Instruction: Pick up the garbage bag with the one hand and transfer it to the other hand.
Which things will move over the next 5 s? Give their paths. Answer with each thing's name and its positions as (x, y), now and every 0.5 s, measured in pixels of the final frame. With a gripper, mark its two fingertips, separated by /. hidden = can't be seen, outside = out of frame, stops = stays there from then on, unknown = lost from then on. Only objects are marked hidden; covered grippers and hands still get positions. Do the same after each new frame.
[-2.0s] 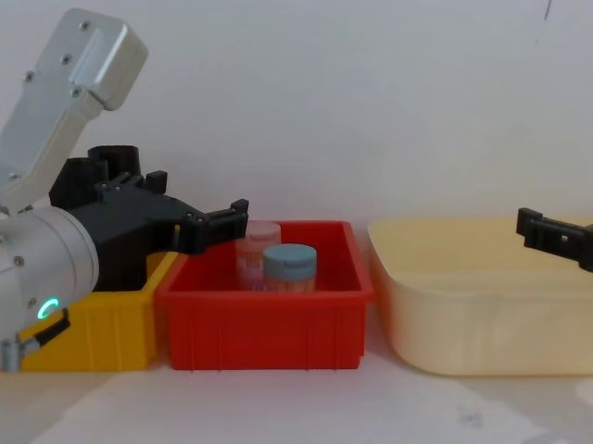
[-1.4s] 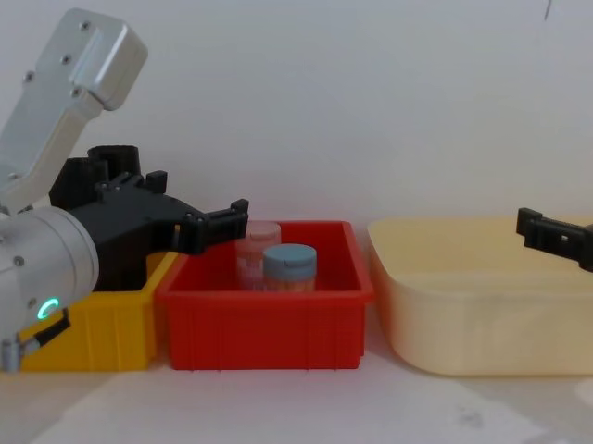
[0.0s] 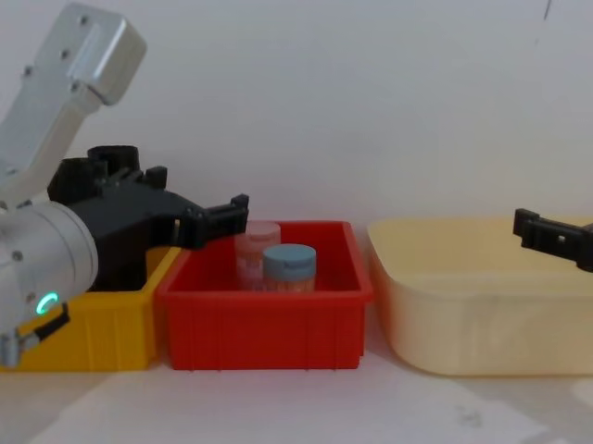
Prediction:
left gripper: (242, 213)/(159, 179) (190, 136)/(102, 105) (82, 102)/(0, 78) (68, 128)/(0, 107) (54, 154)/(0, 137) (60, 179)/(0, 165) (75, 196)/(4, 187) (98, 195)/(24, 192) (123, 183)/(55, 183) (137, 175)/(73, 177) (139, 173)/(75, 175)
right gripper: (520, 225)/(591, 217) (484, 207)/(561, 199) (411, 167)/(480, 162) (360, 154)/(427, 151) (309, 142)/(375, 140) (281, 145)/(345, 143) (271, 150)/(335, 147) (265, 153)/(329, 151) (263, 163)/(328, 159) (264, 170)/(330, 166) (264, 191)/(325, 184)

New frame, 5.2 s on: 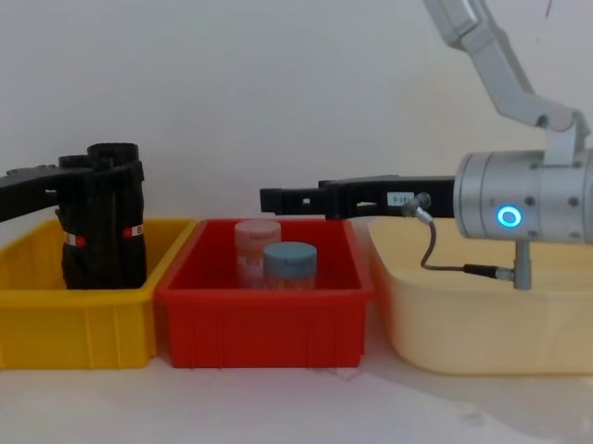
black garbage bag roll: (91, 238) (91, 238) (91, 238) (91, 238) (91, 238) (91, 238) (91, 238) (91, 238) (92, 238) (95, 227) (96, 178)
blue-lidded toothpick jar: (290, 288) (290, 288) (290, 288) (290, 288) (289, 288) (284, 289) (284, 289) (284, 290) (284, 290) (283, 281) (289, 232)
left gripper: (139, 172)/(75, 175) (139, 172)/(75, 175) (139, 172)/(75, 175) (139, 172)/(75, 175) (139, 172)/(75, 175) (139, 172)/(75, 175) (130, 173)/(83, 174) (120, 175)/(92, 173) (118, 175)/(94, 173) (122, 161)/(98, 160) (122, 105)/(97, 105)
right gripper: (264, 201)/(322, 192) (259, 219)/(317, 204) (254, 238)/(311, 222) (249, 252)/(304, 238) (251, 265)/(292, 250) (255, 272)/(270, 261) (254, 272)/(269, 261) (254, 273)/(268, 262) (254, 273)/(268, 262) (254, 264)/(268, 253) (261, 211)/(275, 202)

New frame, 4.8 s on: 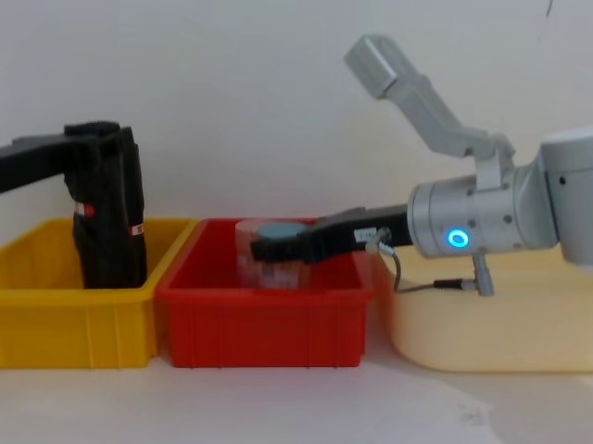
black garbage bag roll: (98, 211) (93, 129) (117, 57) (204, 41) (318, 44) (400, 53) (435, 56) (444, 56) stops
blue-lidded toothpick jar: (283, 269) (298, 176) (384, 111) (469, 122) (517, 128) (529, 205) (475, 279) stops
left gripper: (127, 142)/(102, 142) (115, 50)/(89, 51) (122, 0)/(96, 0) (206, 0)/(182, 0) (319, 0)/(296, 0) (402, 0)/(381, 0) (439, 0)/(418, 0) (447, 0)/(427, 0) stops
right gripper: (254, 251)/(268, 241) (271, 152)/(285, 145) (356, 89)/(370, 81) (440, 101)/(455, 92) (489, 105)/(504, 96) (506, 126)/(544, 110) (507, 133)/(559, 114) (487, 115)/(536, 97) (460, 90)/(501, 72) (452, 82)/(483, 68) (449, 83)/(473, 72)

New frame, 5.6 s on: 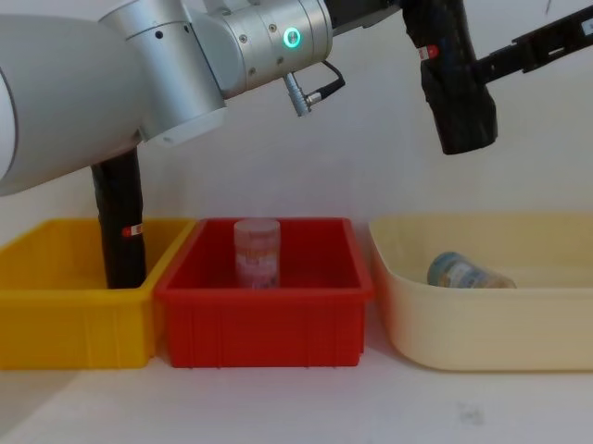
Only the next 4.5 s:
black garbage bag roll: (448, 56) (448, 56) (448, 56) (446, 57) (443, 57) (442, 57) (457, 54) (511, 47) (548, 133) (585, 256)
right gripper: (446, 83)/(461, 78) (423, 80)/(435, 81) (417, 68)/(407, 91) (410, 81)/(413, 87) (405, 90)/(416, 84) (404, 90)/(415, 85) (419, 85)/(430, 81) (472, 77)/(483, 73) (512, 83)/(525, 79) (523, 90)/(534, 86)

